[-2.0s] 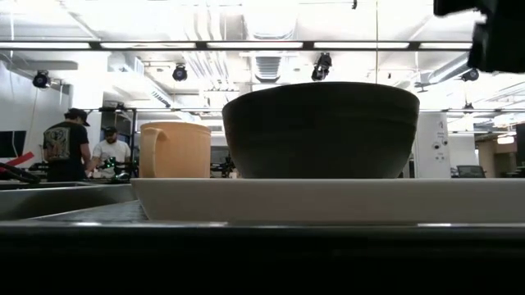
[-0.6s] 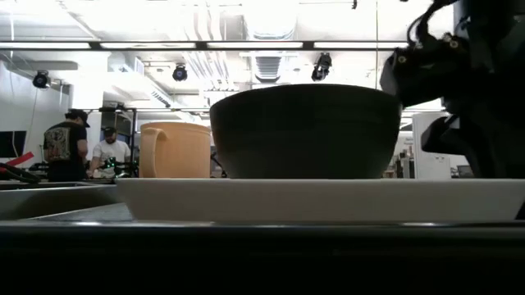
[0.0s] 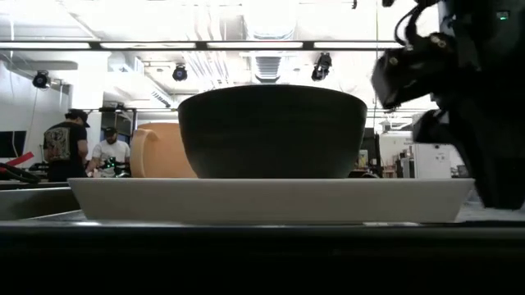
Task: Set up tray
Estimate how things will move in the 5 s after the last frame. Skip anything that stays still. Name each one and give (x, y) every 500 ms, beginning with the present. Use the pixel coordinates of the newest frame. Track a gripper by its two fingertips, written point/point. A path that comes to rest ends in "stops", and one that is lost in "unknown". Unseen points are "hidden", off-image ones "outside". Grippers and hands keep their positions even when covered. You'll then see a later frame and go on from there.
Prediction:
robot's left gripper: outside (137, 19)/(138, 18) (97, 70)/(95, 70) (59, 129)/(55, 131) (77, 145)/(75, 148) (104, 171)/(104, 175) (105, 178)/(104, 181) (99, 190)/(97, 193) (110, 184)/(109, 187) (129, 167)/(124, 174) (123, 180)/(112, 195)
robot's right gripper: (511, 205)/(500, 205) (432, 53)/(431, 60) outside outside outside outside outside outside outside outside outside

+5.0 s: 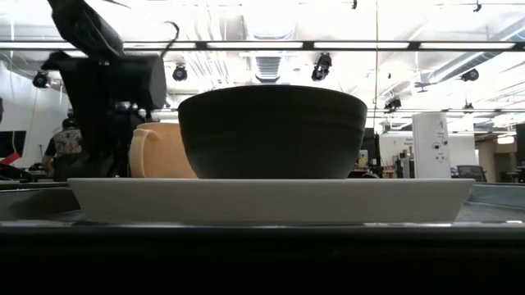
gray cloth napkin: hidden hidden hidden hidden (144, 153) (199, 137) (245, 132) (289, 129) (344, 111) (388, 99) (425, 98)
robot's left gripper: (123, 180)/(112, 195) (118, 188)/(108, 203) (106, 207)/(106, 207) (126, 161)/(126, 161) (157, 108)/(157, 108) (202, 85)/(202, 85) (252, 66)/(252, 66) (298, 69)/(298, 69) (330, 26)/(330, 26) (375, 17)/(375, 17) outside

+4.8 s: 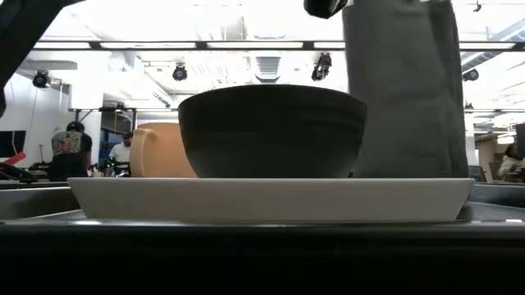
white rectangular plate: (272, 202) (272, 202) (272, 202) (272, 202) (272, 202) (272, 202) (272, 202) (272, 202) (272, 202) (272, 202) (252, 198)
dark bowl: (272, 138) (272, 138) (272, 138) (272, 138) (272, 138) (272, 138) (272, 138) (272, 138) (272, 138) (272, 138) (257, 142)
orange mug: (169, 160) (169, 160) (169, 160) (169, 160) (169, 160) (169, 160) (169, 160) (169, 160) (169, 160) (169, 160) (156, 160)
gray cloth napkin: (405, 98) (456, 103) (504, 130) (512, 144) (505, 188) (500, 200) (499, 201) (499, 201) (499, 201) (499, 201) (488, 197)
robot's right gripper: outside outside outside outside outside outside outside (452, 98)/(451, 101) (449, 174)/(449, 174) (458, 190)/(458, 190) (445, 222)/(445, 222)

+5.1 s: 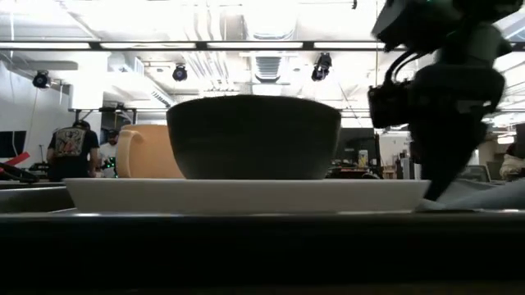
black tray: (261, 238) (262, 231) (262, 226) stops
gray cloth napkin: (486, 196) (480, 191) (476, 188) (476, 188) (475, 188) (470, 188) (466, 189) (463, 190) (461, 191) stops
robot's left gripper: outside outside outside outside outside outside outside outside outside outside (116, 27)/(119, 22)
robot's right gripper: (432, 220)/(432, 220) (404, 206)/(404, 206) (402, 144)/(402, 144) (397, 158)/(395, 163) (394, 172)/(393, 174) (400, 195)/(397, 197) (385, 187)/(385, 187) (367, 183)/(367, 183) (349, 111)/(347, 116) (356, 17)/(356, 30) outside/(406, 3)

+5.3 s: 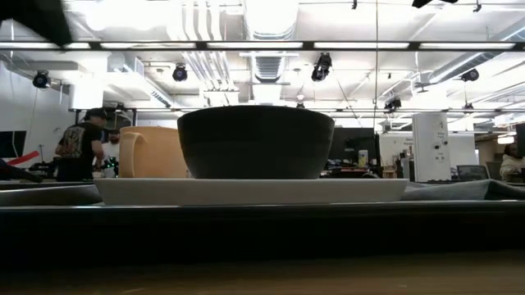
metal utensil: hidden hidden hidden hidden hidden hidden hidden (166, 10) (234, 4) (307, 6) hidden
robot's left gripper: (56, 50)/(61, 47) outside outside outside outside outside outside (155, 21)/(155, 21) outside outside outside
robot's right gripper: outside/(414, 7) outside/(412, 7) outside/(412, 6) outside/(412, 4) outside/(417, 1) outside outside outside outside outside outside

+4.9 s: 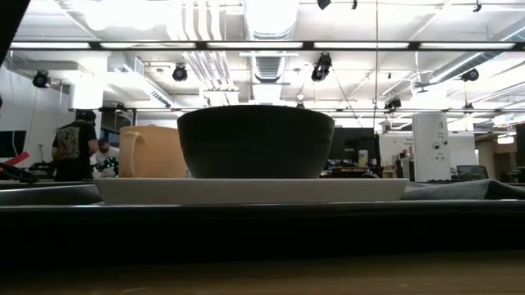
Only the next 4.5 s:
metal utensil: hidden hidden hidden (344, 3) (336, 9) (346, 30) (373, 60) (394, 92) (396, 134) (394, 166)
robot's right gripper: outside outside outside outside outside outside outside (389, 88)/(388, 103) (382, 127)/(377, 131) (393, 170)/(389, 160)

